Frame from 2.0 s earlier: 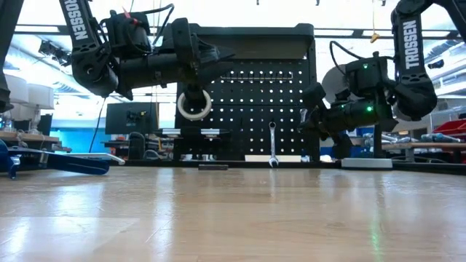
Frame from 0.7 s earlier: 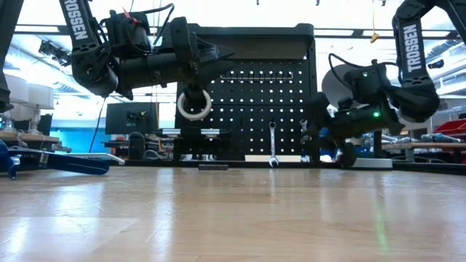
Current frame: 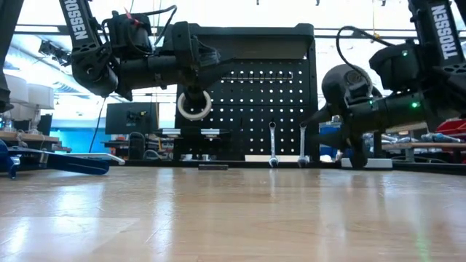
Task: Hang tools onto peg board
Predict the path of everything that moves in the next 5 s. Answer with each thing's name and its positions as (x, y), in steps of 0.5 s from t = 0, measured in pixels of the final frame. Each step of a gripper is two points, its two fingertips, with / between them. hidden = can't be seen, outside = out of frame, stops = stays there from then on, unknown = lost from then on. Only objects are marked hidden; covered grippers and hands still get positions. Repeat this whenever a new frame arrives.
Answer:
dark folding hex key set: (213, 167) (213, 167) (213, 167) (213, 167) (214, 167) (214, 167) (215, 167) (229, 141) (247, 110) (248, 114) (258, 94)
robot's left gripper: (234, 66)/(235, 55) (243, 83)/(245, 75) (229, 67)/(231, 58) (206, 126)/(210, 125) (204, 136)/(205, 137) (207, 159)/(210, 163) (208, 170)/(210, 172) (224, 145)/(225, 146) (240, 110)/(240, 113) (239, 112)/(236, 118) (252, 91)/(250, 97)
robot's right gripper: (301, 123)/(307, 137) (286, 99)/(293, 112) (275, 78)/(282, 88) (268, 80)/(273, 87) (274, 66)/(273, 72) (279, 84)/(278, 88) (279, 83)/(278, 87) (280, 90)/(284, 93) (275, 84)/(281, 90) (279, 88)/(283, 102) (271, 87)/(274, 102)

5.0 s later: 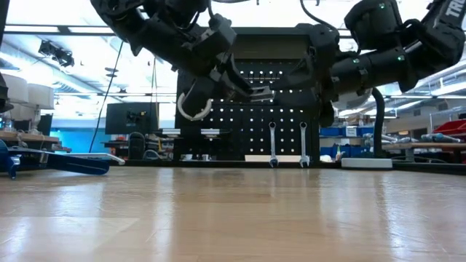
dark folding hex key set: (258, 94) (258, 92) (257, 92) (257, 93) (259, 91) (263, 82) (261, 58) (257, 45) (256, 41) (262, 44) (273, 54)
robot's left gripper: (252, 91)/(250, 97) (251, 88)/(249, 95) (250, 88)/(248, 95) (247, 80)/(248, 93) (235, 87)/(239, 99) (214, 80)/(222, 86) (191, 72)/(200, 74) (196, 67)/(204, 68) stops
robot's right gripper: (271, 87)/(274, 102) (262, 82)/(266, 96) (264, 86)/(265, 89) (264, 85)/(265, 89) (267, 99)/(269, 103) (270, 83)/(272, 87) (263, 51)/(265, 56) (259, 41)/(262, 45) (256, 33)/(260, 33) (268, 40)/(269, 36) (276, 53)/(276, 49)

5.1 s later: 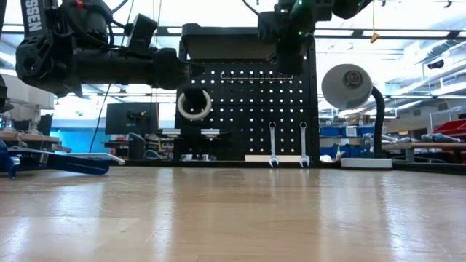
dark folding hex key set: (275, 57) (277, 58) (273, 52) (275, 55) (274, 58) (259, 62) stops
robot's right gripper: (278, 55)/(278, 51) (278, 57)/(278, 53) (273, 50)/(273, 47) (275, 53)/(275, 49) (276, 59)/(276, 55) (256, 66)/(256, 62) (249, 59)/(249, 56) (257, 67)/(257, 63) (258, 68)/(258, 63) (260, 70)/(261, 63) (263, 74)/(264, 64)

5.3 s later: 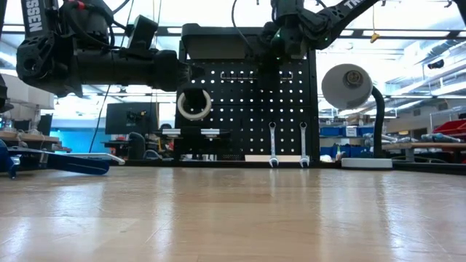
dark folding hex key set: (256, 63) (258, 65) (260, 67) (262, 70) (261, 71) (261, 72) stops
robot's right gripper: (261, 73)/(262, 63) (261, 71)/(263, 61) (265, 68)/(268, 58) (264, 71)/(267, 65) (258, 70)/(258, 68) (259, 66)/(259, 66) (255, 73)/(255, 72) (257, 67)/(257, 66) (266, 67)/(266, 67) (260, 57)/(260, 56) (249, 42)/(250, 41)

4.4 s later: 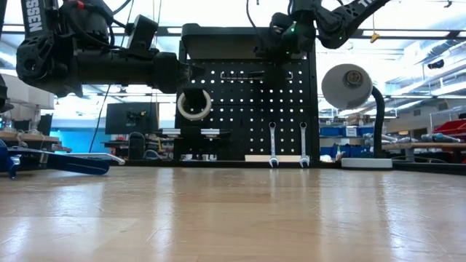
robot's left gripper: (197, 69)/(204, 71) (197, 65)/(204, 68) (207, 55)/(210, 55) (210, 49)/(212, 48) (212, 49)/(215, 44) (214, 59)/(219, 52) (242, 60)/(243, 52) (237, 64)/(238, 57) (238, 59)/(239, 53) (233, 52)/(233, 45) (227, 48)/(227, 41)
robot's right gripper: (264, 58)/(264, 57) (252, 44)/(252, 44) (266, 55)/(266, 55) (289, 48)/(289, 48) (283, 57)/(283, 57) (270, 10)/(271, 11) (273, 27)/(274, 29) (275, 33)/(277, 35) (277, 41)/(278, 42) (278, 42)/(279, 44) (258, 31)/(260, 32)

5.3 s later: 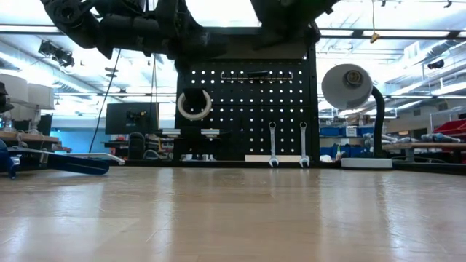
robot's left gripper: (227, 48)/(228, 41) (227, 49)/(227, 42) (227, 50)/(227, 44) (227, 52)/(227, 46) (226, 55)/(227, 50) (224, 63)/(225, 59) (218, 81)/(220, 79) (218, 81)/(220, 80) (218, 80)/(220, 79) (219, 75)/(222, 73) (225, 89)/(228, 88)
robot's right gripper: (253, 48)/(256, 48) (251, 35)/(255, 37) (263, 56)/(270, 57) (282, 88)/(290, 87) (292, 107)/(299, 106) (281, 93)/(289, 93) (254, 22)/(261, 23) outside outside outside (274, 14)/(278, 17)

